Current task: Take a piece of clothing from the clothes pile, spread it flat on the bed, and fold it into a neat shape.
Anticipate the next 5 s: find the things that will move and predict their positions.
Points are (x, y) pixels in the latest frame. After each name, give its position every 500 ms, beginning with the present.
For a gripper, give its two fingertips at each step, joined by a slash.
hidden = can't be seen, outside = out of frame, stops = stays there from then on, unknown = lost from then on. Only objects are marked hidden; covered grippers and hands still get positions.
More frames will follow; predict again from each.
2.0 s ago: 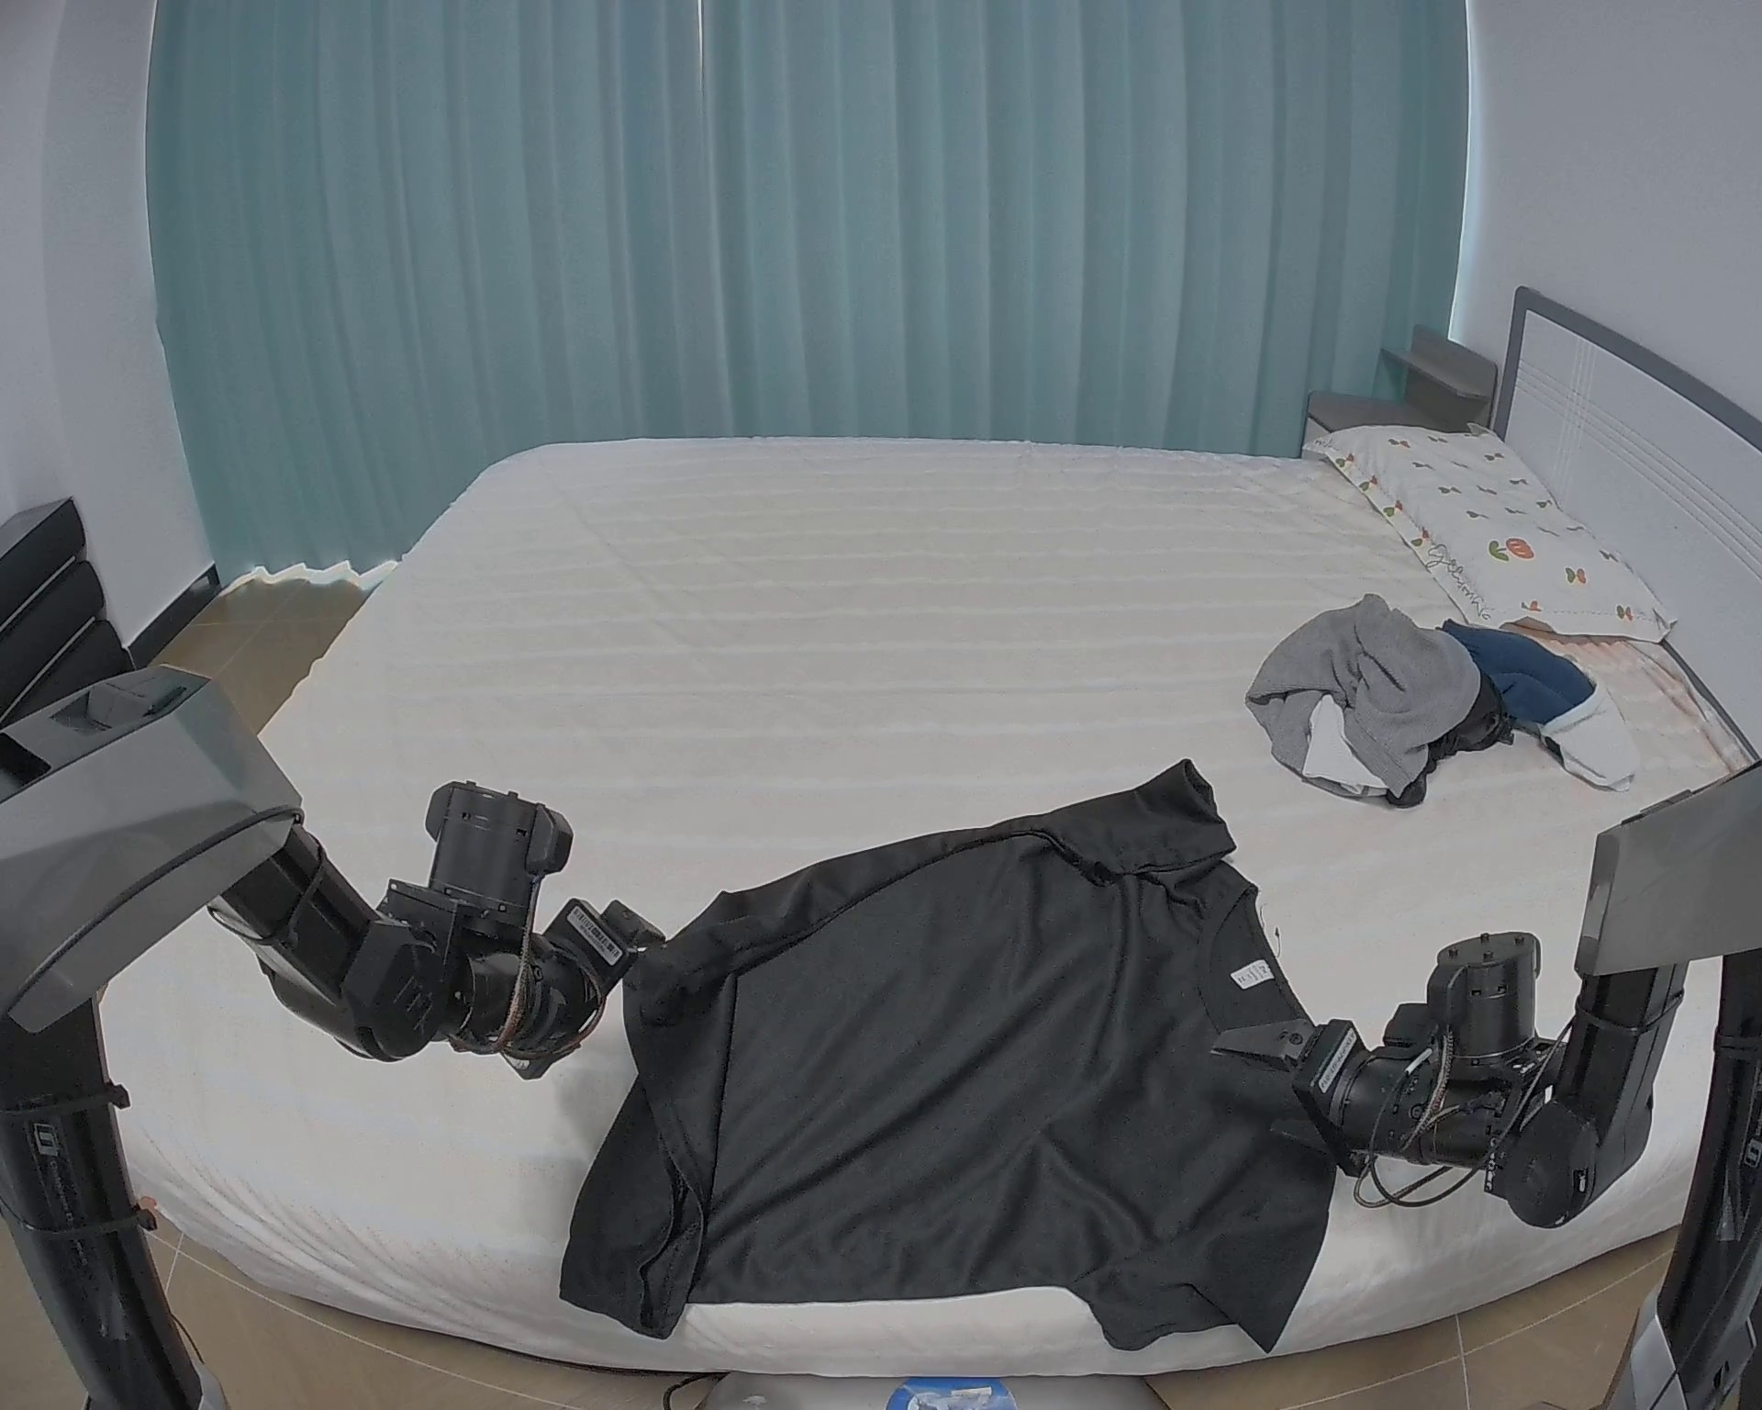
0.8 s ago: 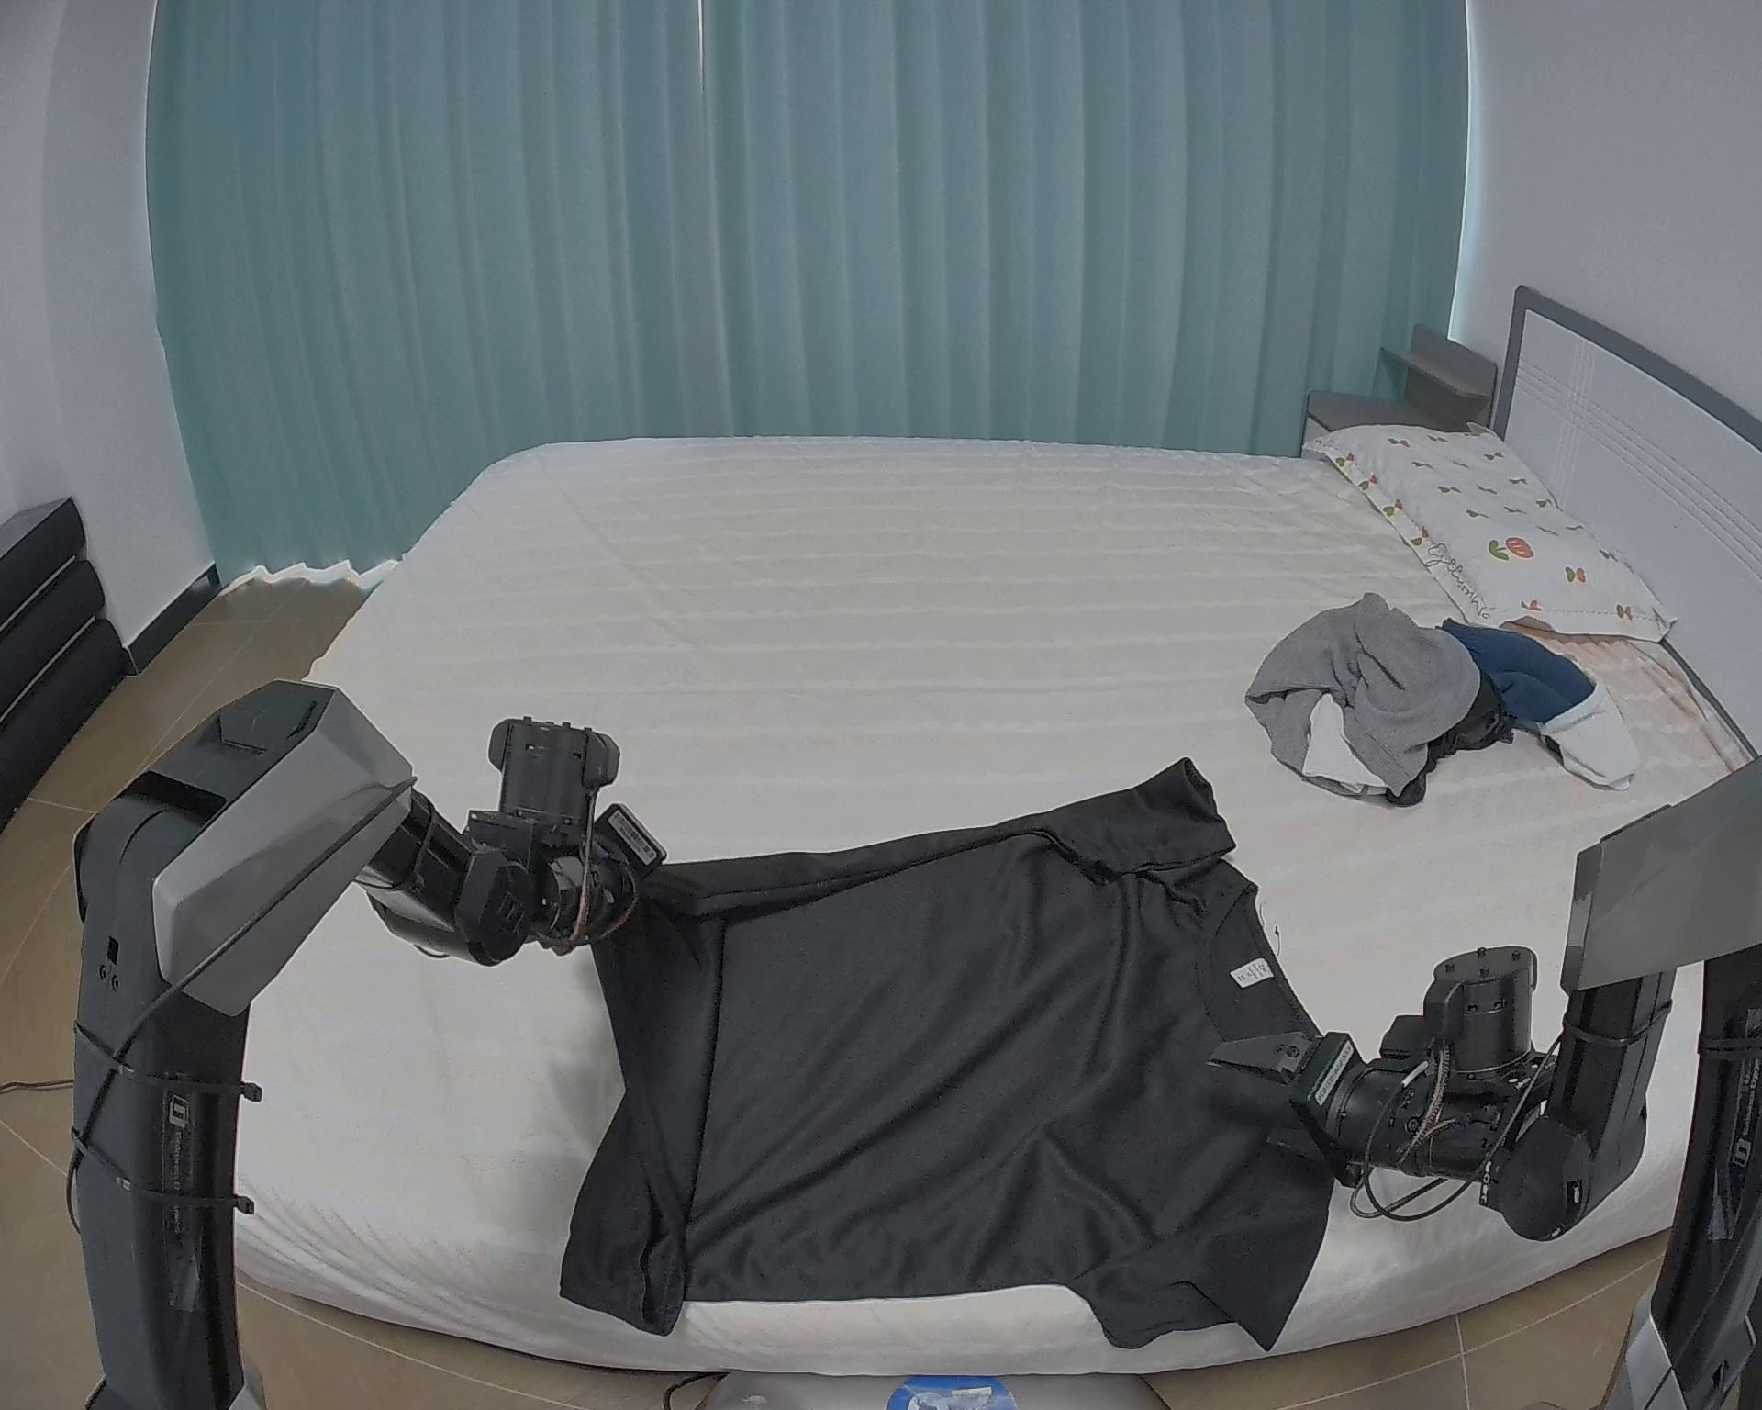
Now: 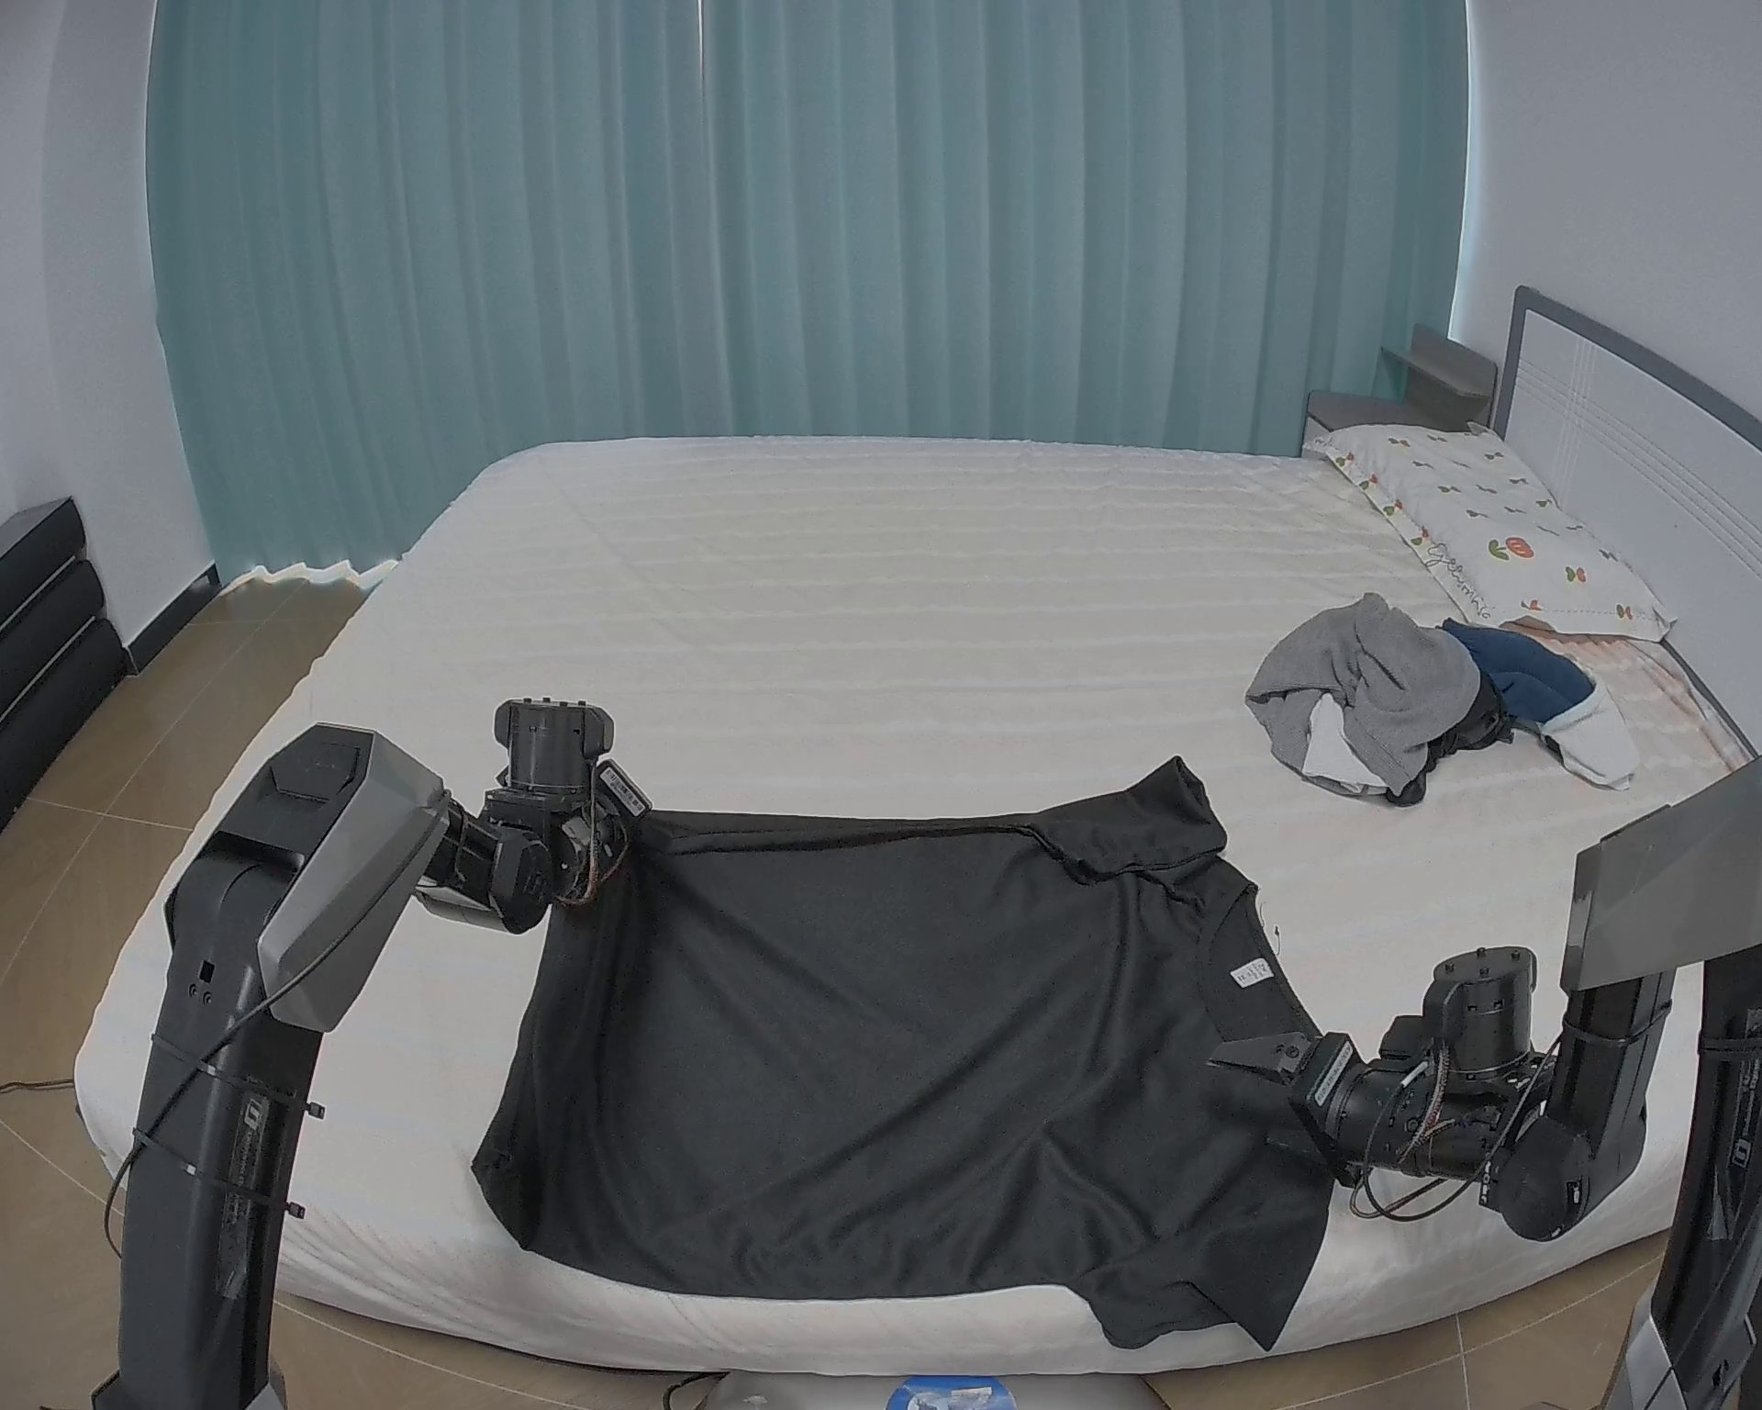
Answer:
robot's left gripper: (594, 823)/(605, 813) (529, 884)/(604, 811) (485, 1006)/(565, 923) (475, 1132)/(558, 1044) (465, 1169)/(562, 1105) (469, 1192)/(476, 1190) (431, 1216)/(437, 1214) (417, 1243)/(432, 1237) (387, 1151)/(481, 1088) (453, 917)/(529, 832) (565, 865)/(631, 780)

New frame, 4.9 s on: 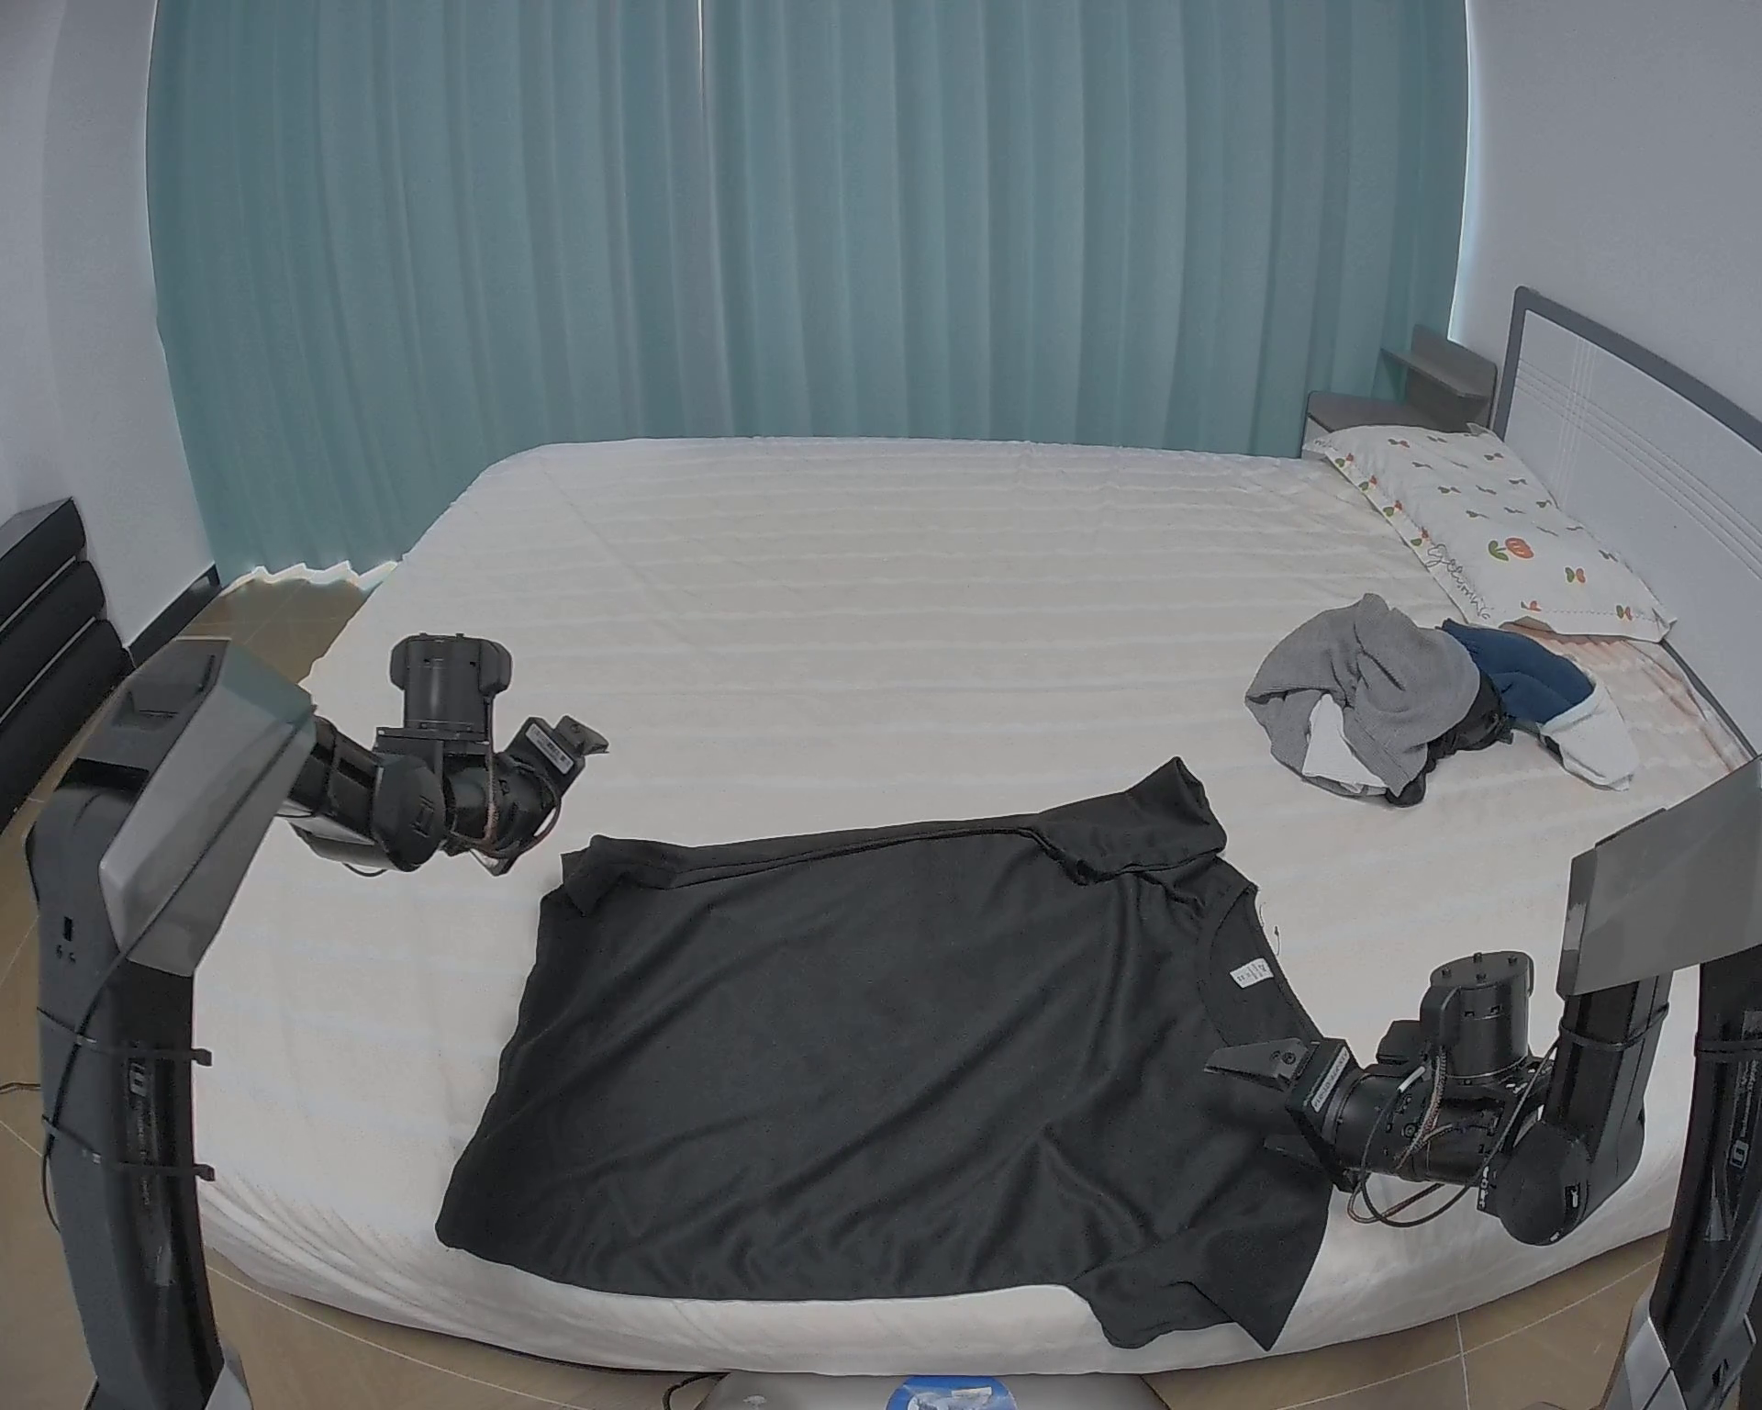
robot's left gripper: (545, 846)/(612, 759) (580, 894)/(645, 813) (548, 886)/(612, 804) (542, 889)/(609, 810) (546, 888)/(611, 808) (561, 893)/(624, 810) (587, 858)/(604, 836) (557, 821)/(561, 817) (553, 832)/(575, 800) (539, 853)/(592, 767) (539, 851)/(588, 763)

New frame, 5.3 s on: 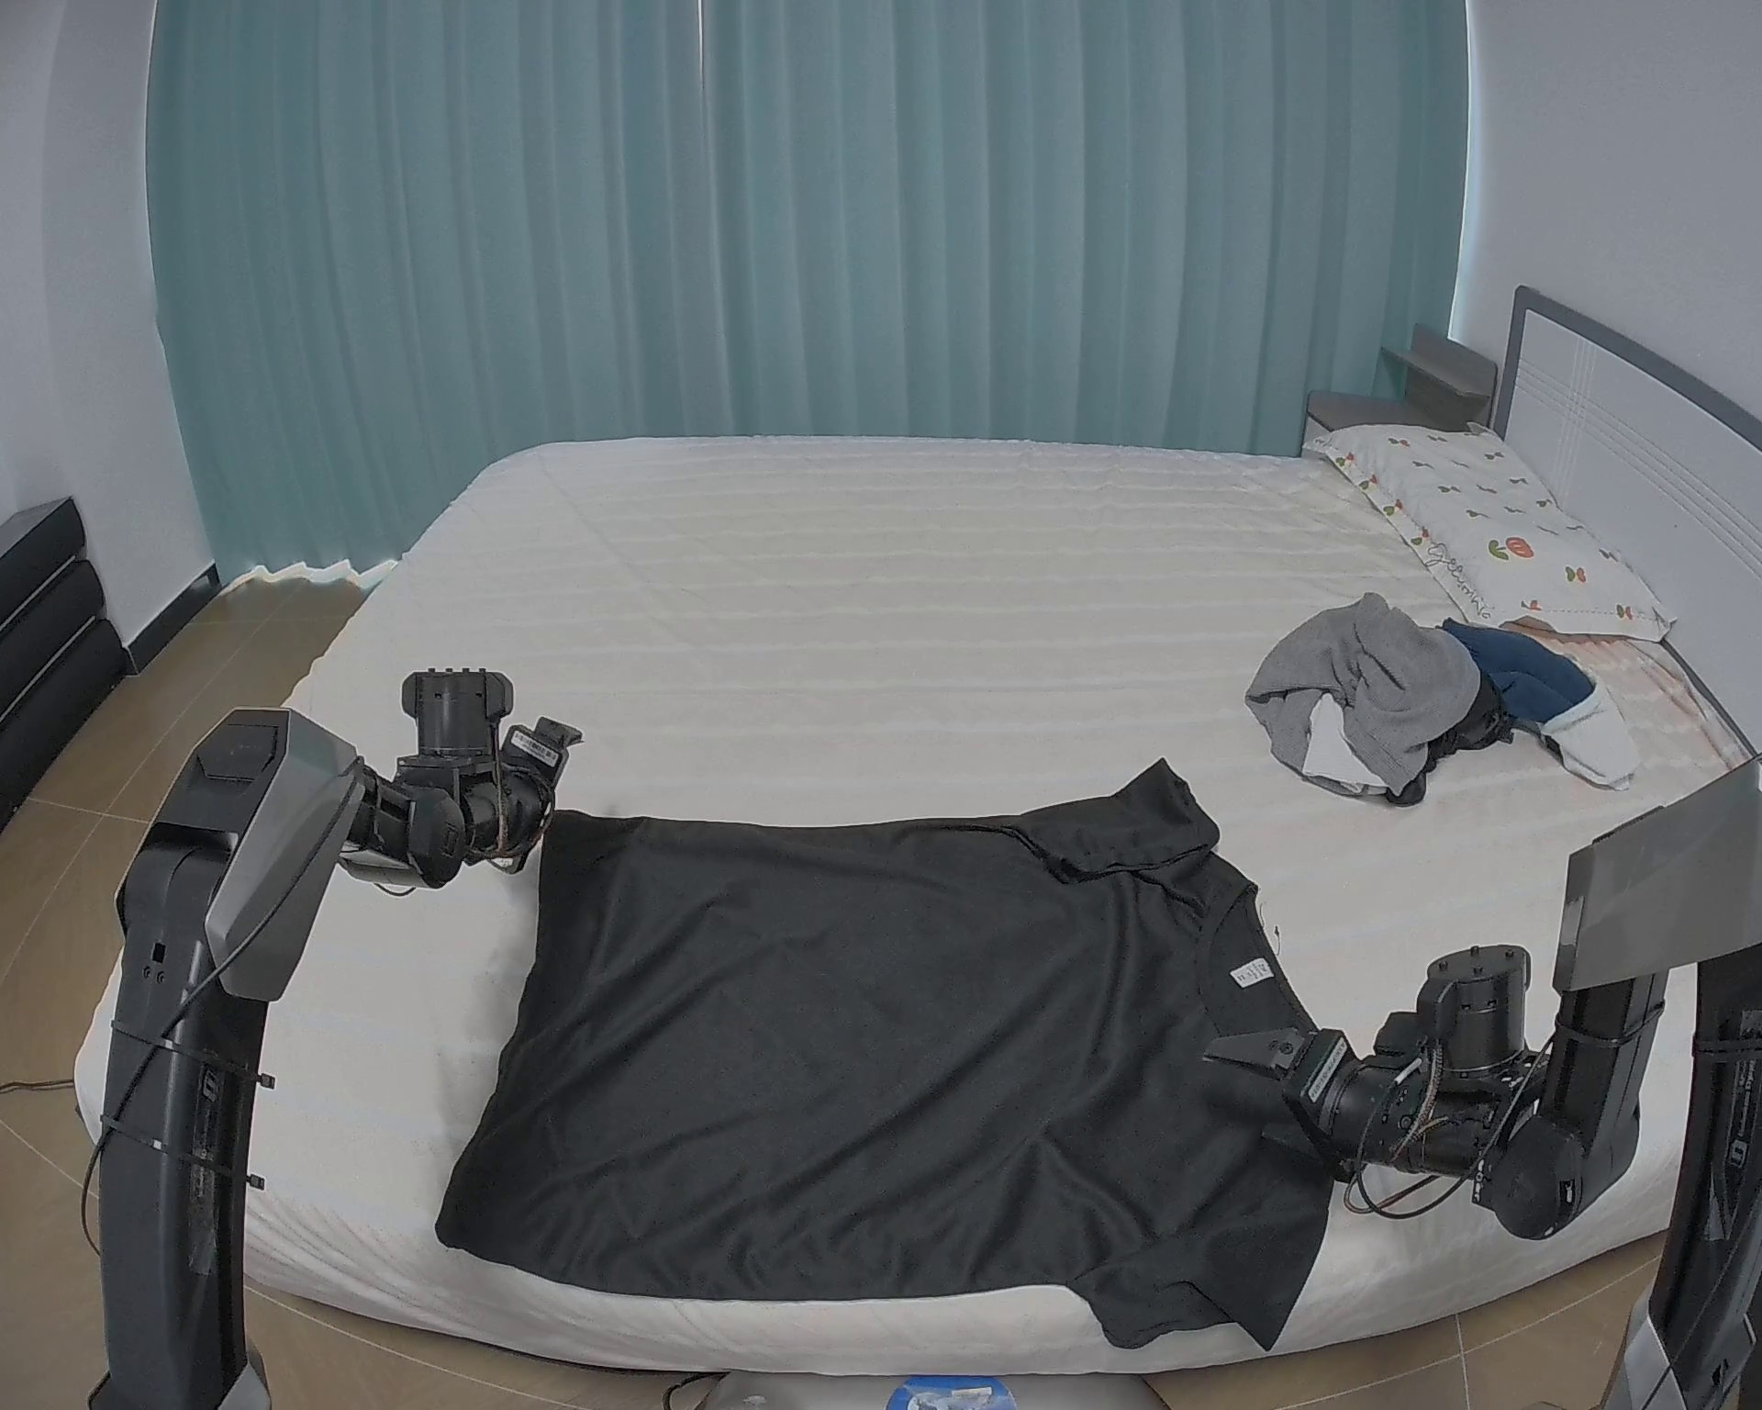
robot's right gripper: (1215, 1029)/(1269, 1108) (1195, 933)/(1253, 1013) (1131, 806)/(1200, 887) (1080, 754)/(1149, 827) (1103, 761)/(1171, 835) (1092, 792)/(1164, 865) (1072, 785)/(1142, 855) (1091, 738)/(1103, 747) (1106, 683)/(1110, 685) (1108, 664)/(1150, 685) (1089, 728)/(1170, 770)

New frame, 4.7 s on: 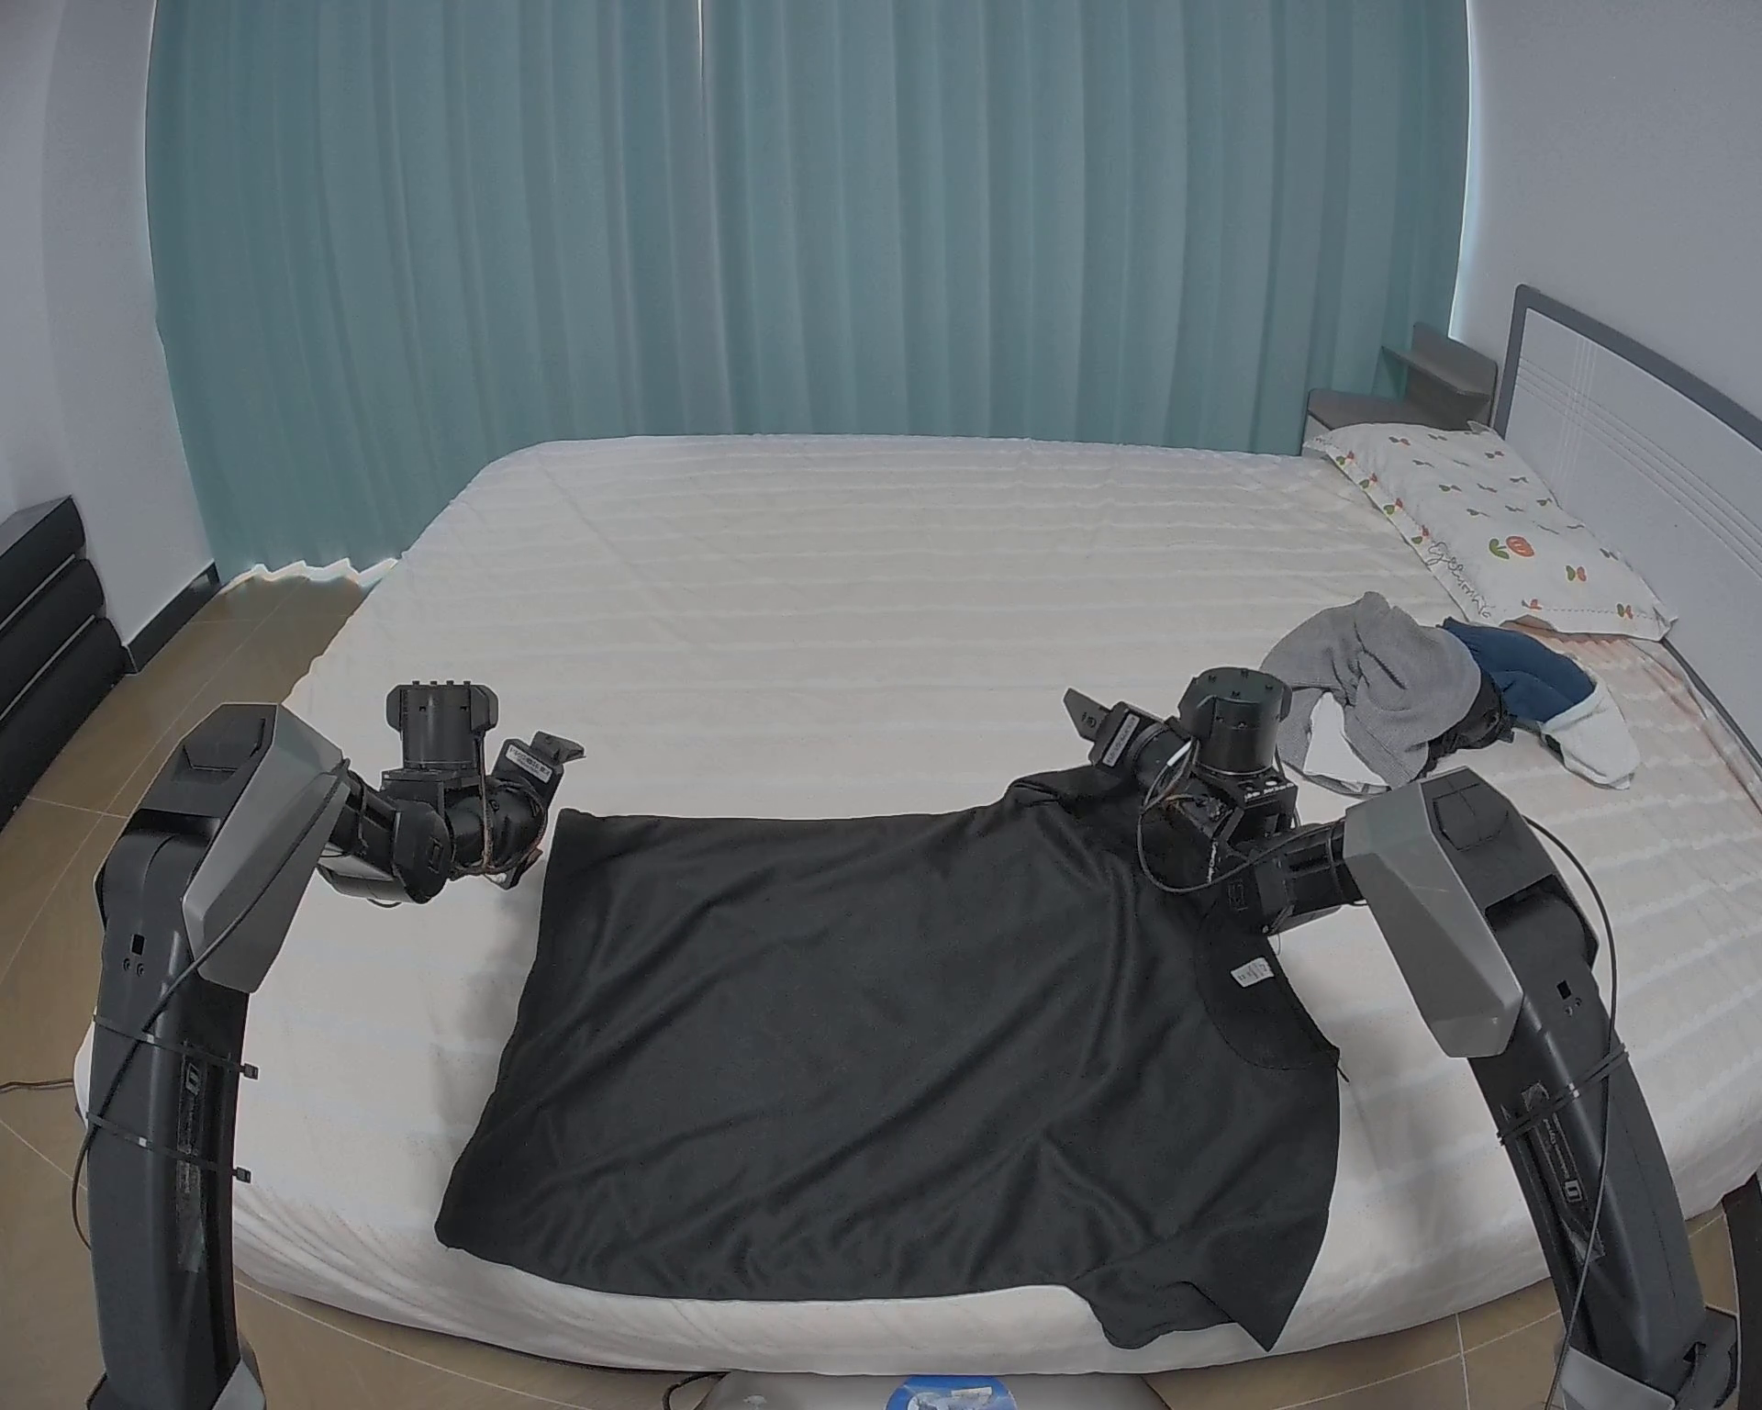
robot's left gripper: (537, 851)/(578, 757) (538, 852)/(579, 758) (538, 853)/(579, 758) (541, 855)/(583, 761) (544, 863)/(594, 775) (545, 865)/(599, 780) (547, 864)/(603, 781) (561, 849)/(592, 806) (545, 793)/(548, 788) (527, 760)/(530, 756) (506, 767)/(508, 762)
robot's right gripper: (1076, 695)/(1157, 733) (1115, 712)/(1193, 758) (1188, 759)/(1256, 818) (1179, 787)/(1219, 821) (1233, 767)/(1237, 771) (1216, 781)/(1220, 785) (1175, 757)/(1244, 816) (1168, 759)/(1238, 818) (1165, 757)/(1234, 817) (1172, 739)/(1240, 801) (1157, 758)/(1226, 819)

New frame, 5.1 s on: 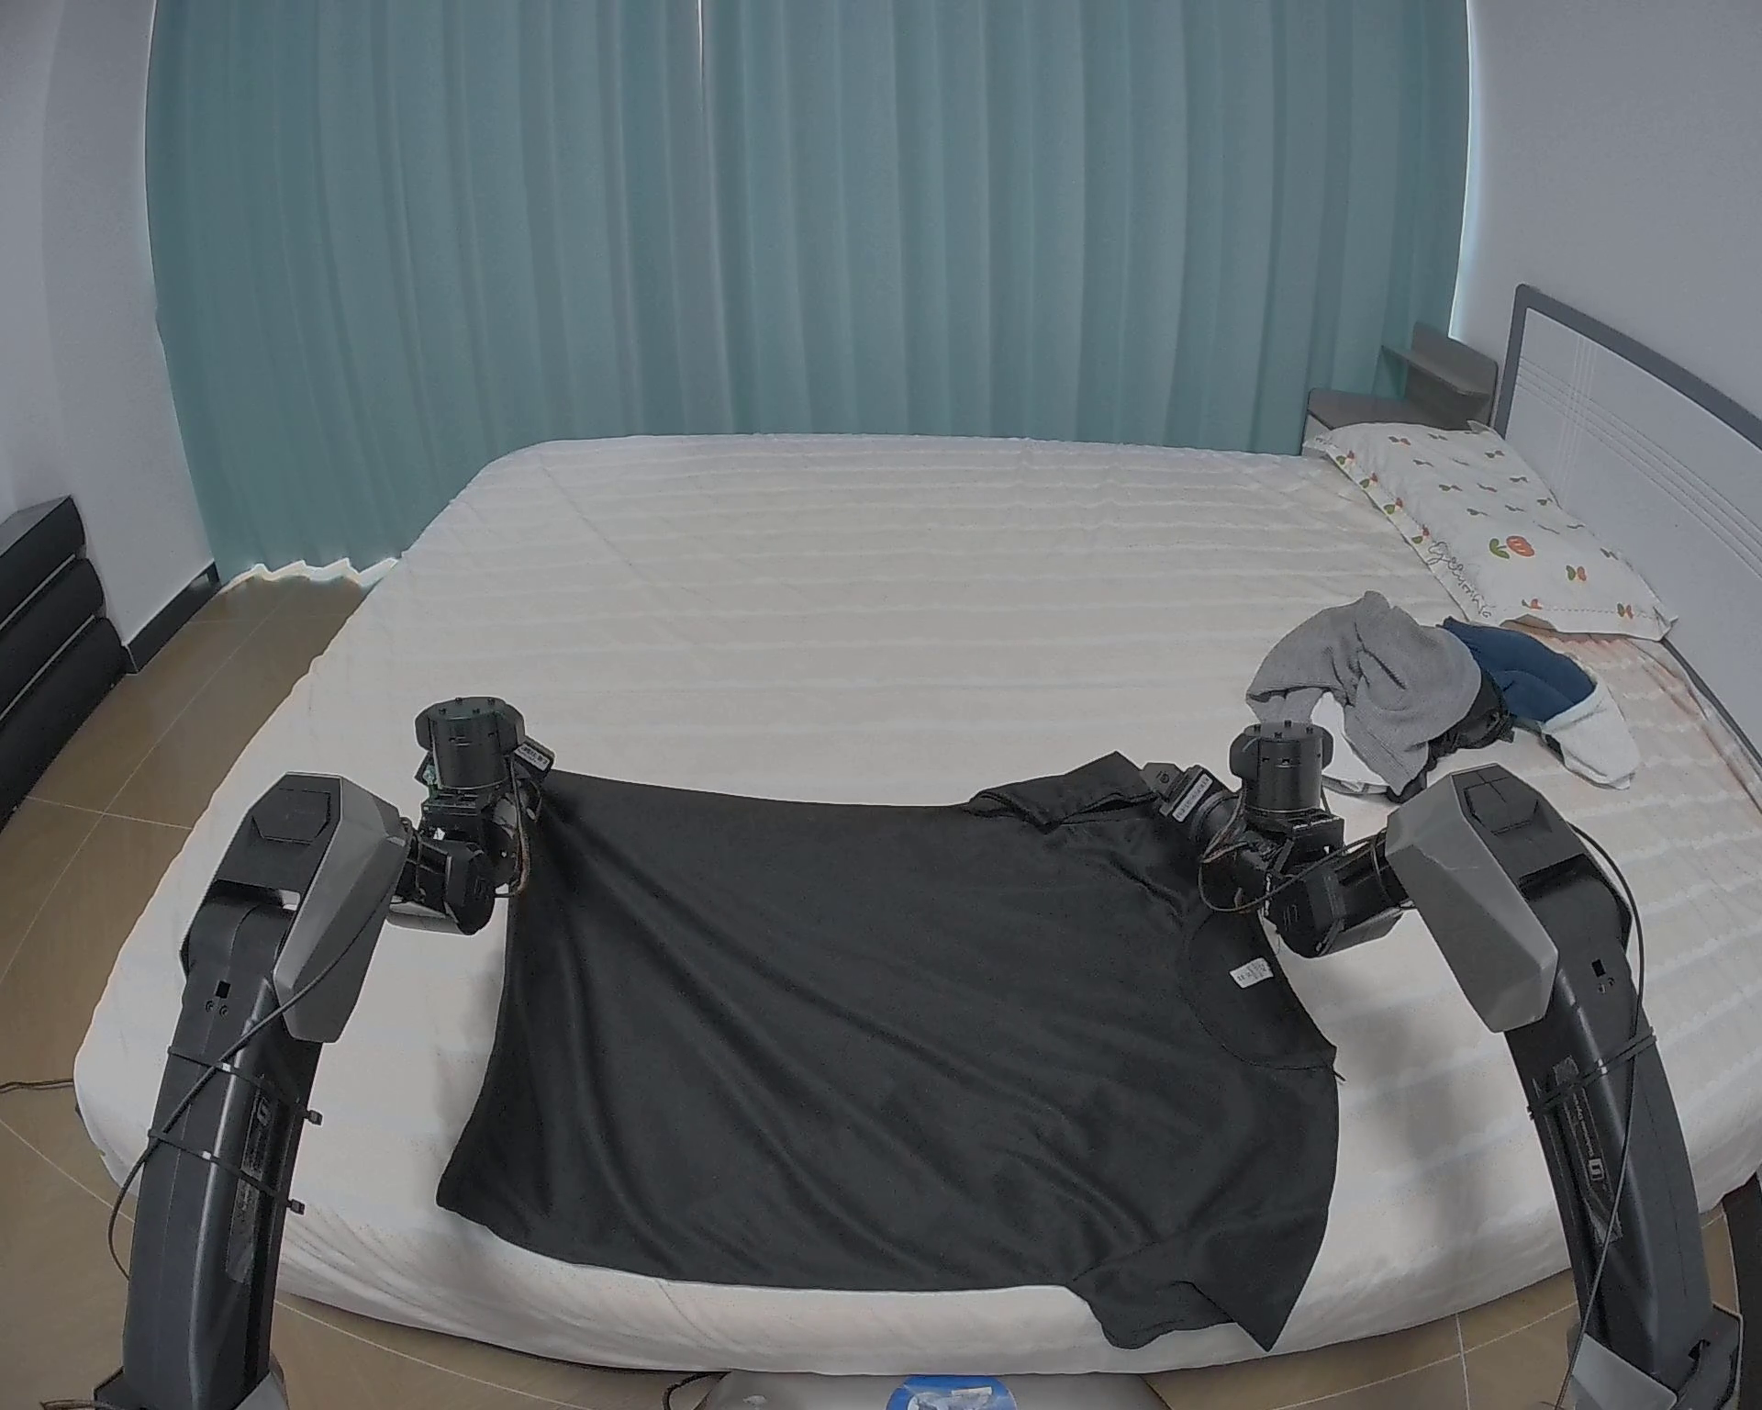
black T-shirt: (881, 1036) (881, 1036) (881, 1027) (881, 1030) (881, 1036) (881, 1036) (881, 1036) (881, 1036) (882, 1032) (886, 1016) (890, 1001)
robot's left gripper: (506, 769)/(509, 764) (507, 775)/(510, 771) (509, 779)/(512, 774) (509, 778)/(512, 773) (489, 819)/(541, 742) (475, 791)/(530, 708) (474, 810)/(542, 718) (466, 1005)/(535, 905) (490, 1110)/(547, 1013) (495, 1120)/(551, 1027) (497, 1133)/(555, 1042)
robot's right gripper: (1151, 763)/(1221, 823) (1180, 802)/(1184, 806) (1207, 736)/(1211, 739) (1203, 760)/(1208, 763) (1179, 734)/(1253, 786) (1206, 757)/(1284, 813) (1249, 827)/(1324, 895) (1298, 964)/(1360, 1032) (1290, 1063)/(1327, 1118) (1268, 1123)/(1312, 1170) (1280, 1130)/(1329, 1181)

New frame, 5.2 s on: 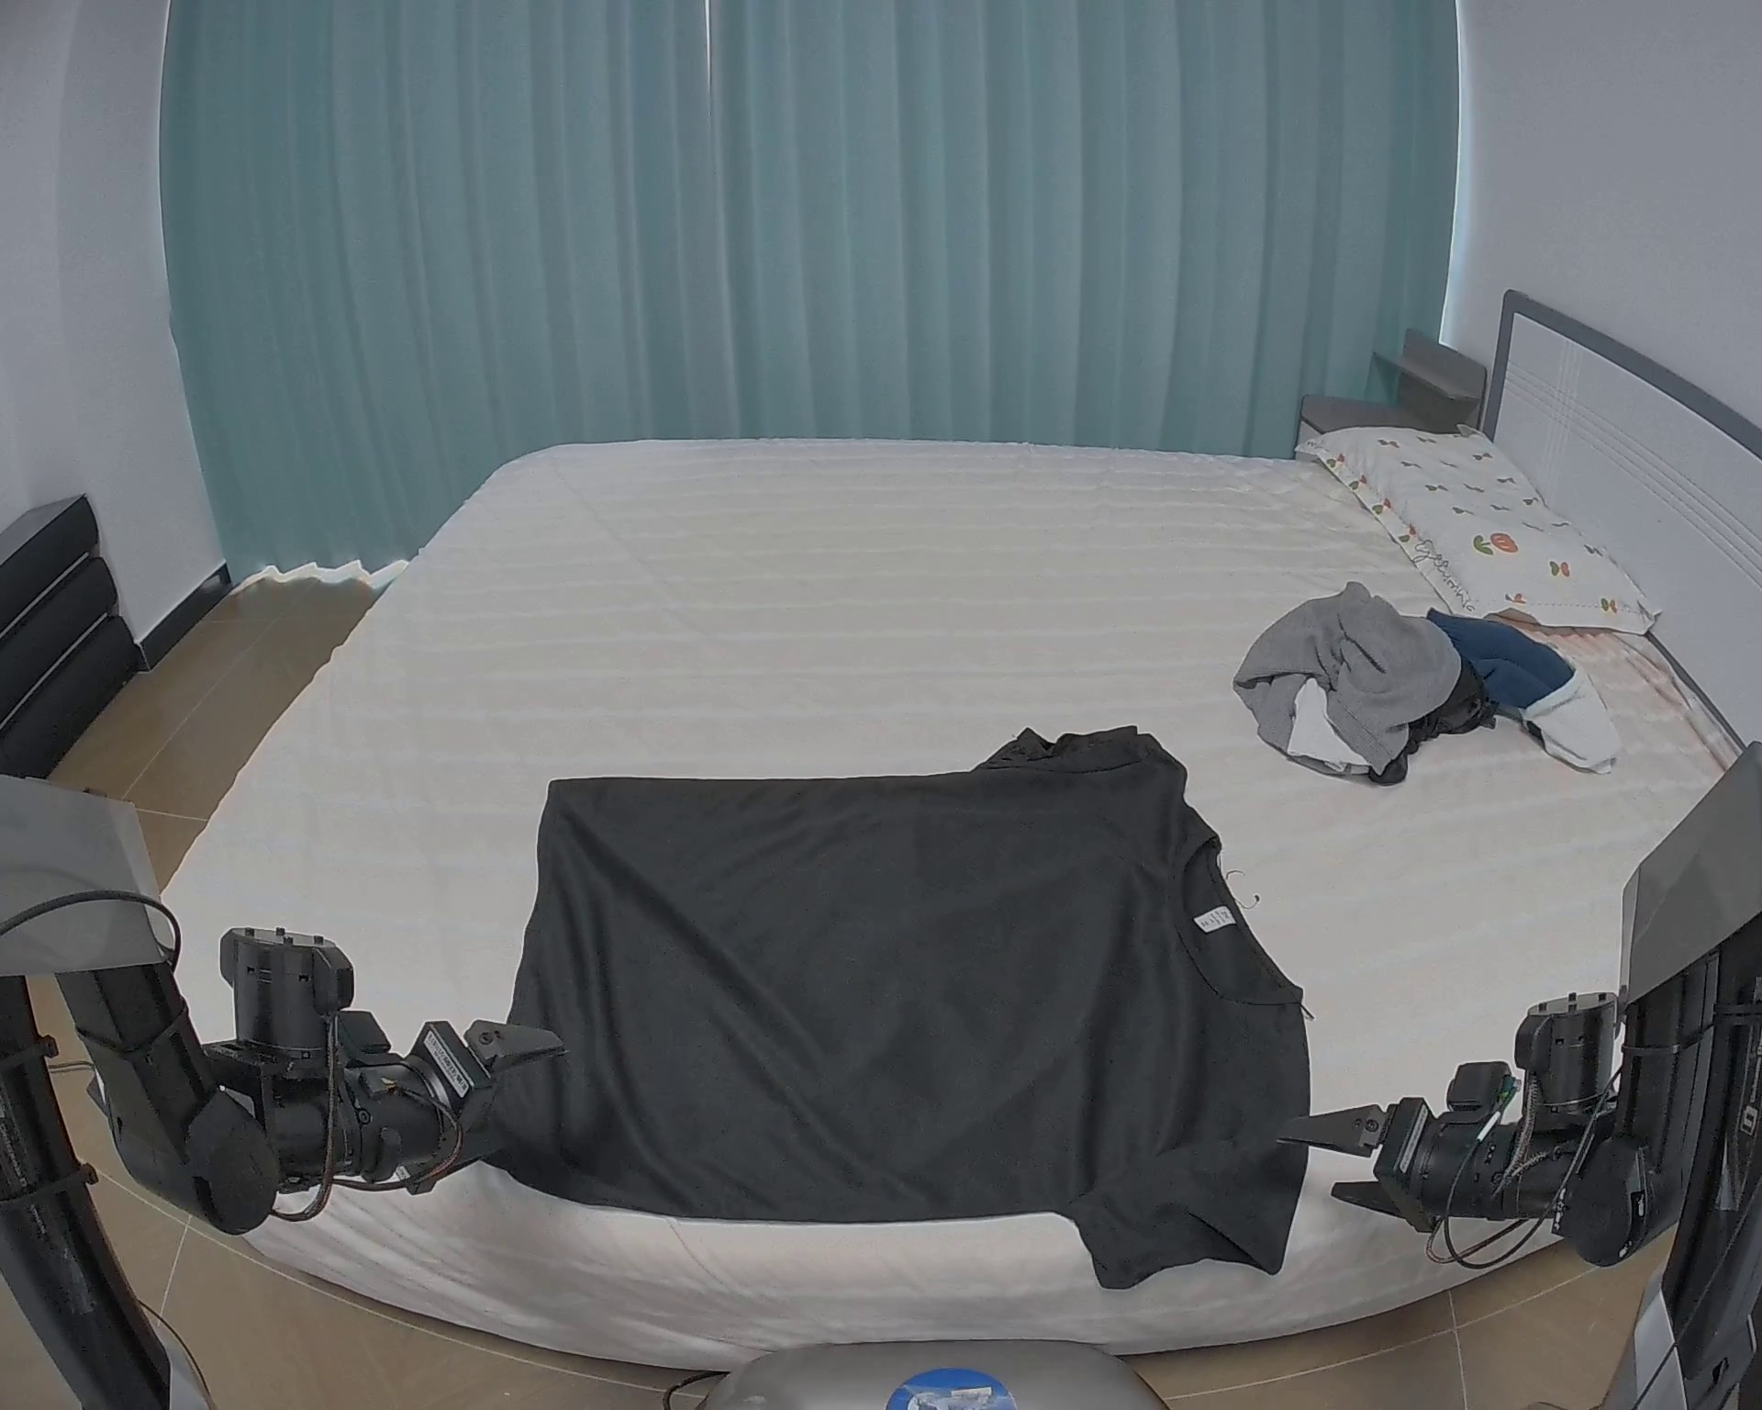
black T-shirt: (892, 994) (895, 976) (898, 961) stops
robot's left gripper: (495, 1138)/(554, 1048) (499, 1127)/(558, 1036) (486, 1138)/(547, 1048) (466, 1148)/(534, 1065) (463, 1144)/(532, 1064) (449, 1139)/(520, 1061) (455, 1125)/(535, 1055) (498, 1113)/(521, 1097) (470, 1133)/(475, 1129) stops
robot's right gripper: (1290, 1119)/(1341, 1179) (1312, 1088)/(1356, 1169) (1307, 1090)/(1352, 1170) (1289, 1113)/(1341, 1183) (1288, 1116)/(1341, 1185) (1286, 1119)/(1340, 1188) (1285, 1121)/(1339, 1189) (1284, 1119)/(1338, 1188) (1270, 1111)/(1329, 1177) (1265, 1083)/(1324, 1148) (1272, 1051)/(1333, 1109)

